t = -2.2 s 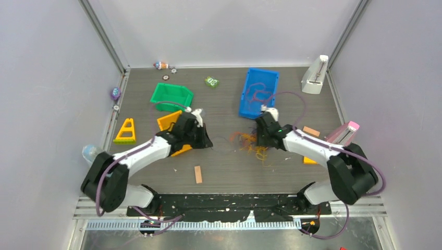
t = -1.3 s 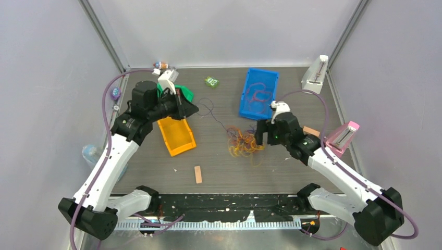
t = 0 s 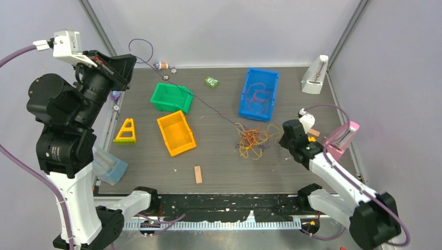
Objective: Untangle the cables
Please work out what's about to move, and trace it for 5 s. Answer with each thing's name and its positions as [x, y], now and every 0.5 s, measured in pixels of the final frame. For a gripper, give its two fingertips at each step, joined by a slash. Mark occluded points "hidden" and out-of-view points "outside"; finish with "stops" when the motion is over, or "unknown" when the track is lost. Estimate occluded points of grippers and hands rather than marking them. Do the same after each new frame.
dark purple cable: [190, 95] [194, 104] [189, 99] [176, 95] [161, 95] [176, 92] [192, 89] [205, 93] [215, 107] [211, 123] [204, 130]
yellow cable: [253, 141] [233, 151] [221, 152] [212, 149] [210, 147] [239, 143] [270, 139] [286, 134] [281, 128] [273, 123] [265, 116]
dark purple cable: [254, 142] [242, 146] [237, 150] [229, 149] [224, 145] [251, 142] [279, 140] [294, 137] [290, 135] [284, 132] [276, 125]
orange cable: [251, 137] [235, 146] [226, 147] [220, 145] [217, 145] [246, 141] [277, 137] [293, 132] [287, 126] [280, 120] [273, 112]
yellow cable: [251, 145] [233, 154] [223, 155] [215, 151] [212, 149] [241, 145] [272, 141] [288, 136] [282, 129] [275, 124] [267, 118]
robot's left gripper: [135, 54]/[136, 54] [170, 61]/[171, 61] [161, 52]/[162, 52] [111, 35]/[112, 35] [121, 46]/[122, 46] [122, 46]/[123, 46] [117, 46]/[118, 46] [126, 51]/[126, 51] [158, 80]/[158, 80] [163, 108]/[163, 107] [168, 123]/[172, 122]
robot's right gripper: [282, 138]/[286, 139] [254, 133]/[270, 130] [208, 135]/[221, 122] [245, 144]/[253, 144] [239, 140]/[255, 135] [207, 150]/[221, 139] [270, 138]/[271, 138] [300, 143]/[301, 144] [289, 131]/[289, 131] [281, 127]/[282, 127] [278, 118]/[278, 117]

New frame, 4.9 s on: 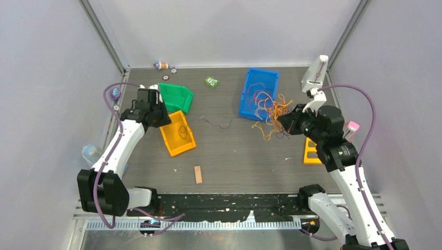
dark purple cable: [205, 124] [204, 135] [204, 139] [204, 139] [203, 138] [196, 136] [179, 138] [174, 135] stops
yellow cable: [269, 117] [261, 113] [256, 110] [252, 110] [255, 115] [276, 134] [294, 145] [281, 140] [270, 139] stops
dark purple cable: [279, 126] [271, 122] [266, 119] [263, 119] [260, 119] [259, 124] [282, 143] [282, 139] [275, 137] stops
orange cable: [276, 113] [268, 110] [262, 106] [259, 108] [262, 113] [281, 132] [297, 143] [286, 137] [276, 136] [274, 135] [273, 135]
yellow cable: [271, 118] [263, 115] [258, 113] [255, 114] [257, 120] [277, 139] [295, 147] [281, 142] [270, 141] stops
robot's left gripper: [168, 122]/[171, 121] [189, 113]/[205, 116] [217, 117]/[229, 124] [233, 111]/[242, 119] [242, 106]/[242, 106] [205, 101]/[205, 101] [166, 107]/[166, 107] [150, 103]/[150, 103] [156, 112]/[156, 112] [163, 123]/[163, 123] [169, 126]/[171, 127]
robot's right gripper: [279, 118]/[280, 118] [271, 115]/[272, 115] [267, 111]/[267, 111] [263, 112]/[263, 112] [263, 112]/[264, 112] [290, 142]/[291, 142] [315, 147]/[316, 147] [292, 139]/[293, 139] [277, 137]/[278, 137] stops

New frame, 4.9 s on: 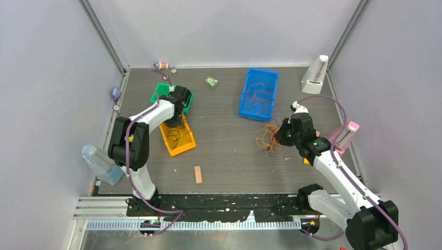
yellow cable: [267, 138] [267, 138] [245, 145] [226, 156] [227, 157] [227, 159] stops
dark purple cable: [273, 136] [273, 136] [252, 142] [230, 146] [231, 146] stops
orange cable: [273, 135] [273, 135] [251, 143] [229, 158] [229, 158] [230, 158] [231, 158] [229, 158] stops
yellow cable: [267, 140] [267, 140] [246, 148] [227, 160] [227, 161] [227, 162] stops
robot's left gripper: [169, 126]/[170, 126] [160, 115]/[171, 116] [181, 128]/[199, 130] [195, 136]/[211, 141] [209, 147]/[222, 152] [213, 149]/[224, 154] [219, 153]/[227, 156] [224, 154]/[224, 154] [220, 150]/[224, 152] [216, 151]/[221, 154] [220, 154]/[221, 154]
robot's right gripper: [275, 136]/[276, 136] [275, 137]/[276, 137] [254, 142]/[255, 142] [246, 149]/[260, 147] [241, 155]/[250, 152] [239, 154]/[242, 153] [236, 154]/[245, 150] [228, 163]/[237, 158] [230, 162]/[237, 158] [231, 158]/[240, 152] [226, 164]/[235, 159]

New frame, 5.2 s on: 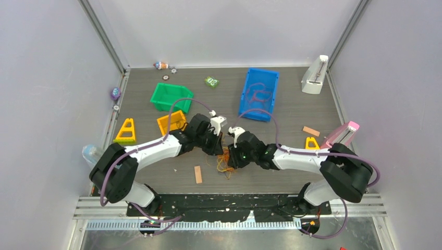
yellow cable: [224, 161] [228, 142] [231, 134] [224, 124] [213, 100] [218, 91] [225, 107] [227, 131] [233, 133] stops
dark purple cable: [229, 150] [243, 143] [261, 149] [234, 144] [243, 145] [271, 144] [269, 144] [265, 140] [265, 136] stops
orange cable: [226, 158] [246, 146] [265, 146] [244, 146] [249, 149] [276, 141] [273, 137] [267, 132] [267, 125] stops
yellow cable: [224, 164] [242, 149] [261, 148] [246, 151] [249, 156] [270, 153] [267, 151] [264, 146] [266, 142] stops
robot's left gripper: [223, 152]/[223, 152] [202, 137]/[203, 137] [184, 124]/[185, 124] [199, 97]/[199, 97] [193, 71]/[193, 71] [150, 45]/[151, 45] [181, 71]/[182, 70] [187, 108]/[201, 111] [228, 120]/[235, 133] [252, 119]/[257, 130] [258, 121]/[262, 129]
robot's right gripper: [228, 164]/[232, 162] [253, 148]/[254, 148] [286, 152]/[290, 153] [250, 148]/[268, 144] [234, 143]/[245, 140] [278, 142]/[282, 143] [270, 137]/[271, 137] [266, 131]/[267, 131] [267, 125]/[268, 125] stops

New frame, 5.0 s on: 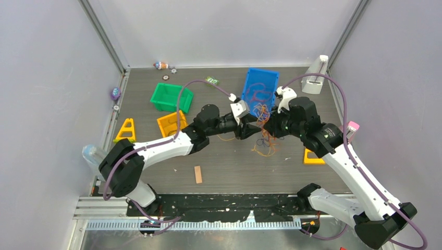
yellow cable: [236, 132] [236, 132] [229, 132] [211, 127] [207, 131] [207, 133] [205, 131] [195, 113] [186, 95] [177, 91] [171, 99]
dark purple cable: [263, 137] [263, 137] [274, 141] [288, 151] [278, 154] [276, 152] stops
orange cable: [266, 126] [266, 126] [278, 135] [292, 149] [281, 152] [278, 150] [275, 148] stops
yellow cable: [264, 143] [264, 143] [275, 152] [283, 158] [273, 158] [272, 155] stops
robot's left gripper: [258, 121]/[262, 129] [259, 125]/[262, 130] [244, 118]/[244, 118] [214, 116]/[214, 116] [208, 117]/[209, 118] [197, 121]/[211, 125] [203, 125]/[208, 126] [203, 121]/[204, 121] [183, 72]/[183, 72] [172, 87]/[172, 87] [164, 94]/[164, 94]
robot's right gripper: [265, 127]/[266, 126] [265, 126]/[266, 126] [278, 134]/[279, 134] [293, 143]/[294, 144] [270, 139]/[289, 143] [263, 139]/[280, 141] stops

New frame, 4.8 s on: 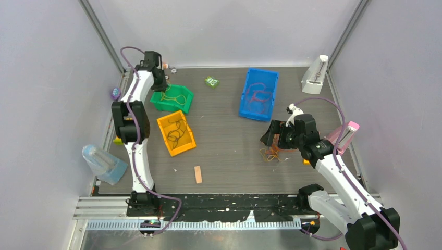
dark purple cable: [274, 151] [274, 151] [274, 151] [272, 150] [255, 156] [251, 157] [251, 157] [253, 156] [255, 152] [254, 138] [251, 129]
orange cable: [275, 148] [275, 148] [275, 148] [273, 147] [254, 154] [251, 154] [251, 153] [251, 153] [251, 152] [232, 142] [220, 137]
yellow cable: [270, 153] [270, 153] [270, 153] [268, 151] [247, 154] [243, 153] [244, 153] [244, 153] [245, 151] [228, 142] [216, 138]
robot's left gripper: [164, 91]/[165, 91] [162, 97]/[167, 96] [159, 101]/[175, 100] [166, 98]/[186, 96] [185, 122]/[202, 122] [223, 138]/[235, 144] [240, 139]/[250, 145] [246, 137]/[256, 141] [247, 142]/[252, 144] [221, 130]/[221, 130] [209, 128]/[209, 128]
robot's right gripper: [262, 139]/[278, 141] [261, 139]/[278, 140] [264, 138]/[281, 141] [269, 140]/[286, 145] [234, 152]/[249, 150] [256, 139]/[270, 140] [262, 148]/[269, 148] [266, 145]/[266, 145] [272, 141]/[272, 141] [301, 135]/[302, 135] [305, 128]/[306, 128]

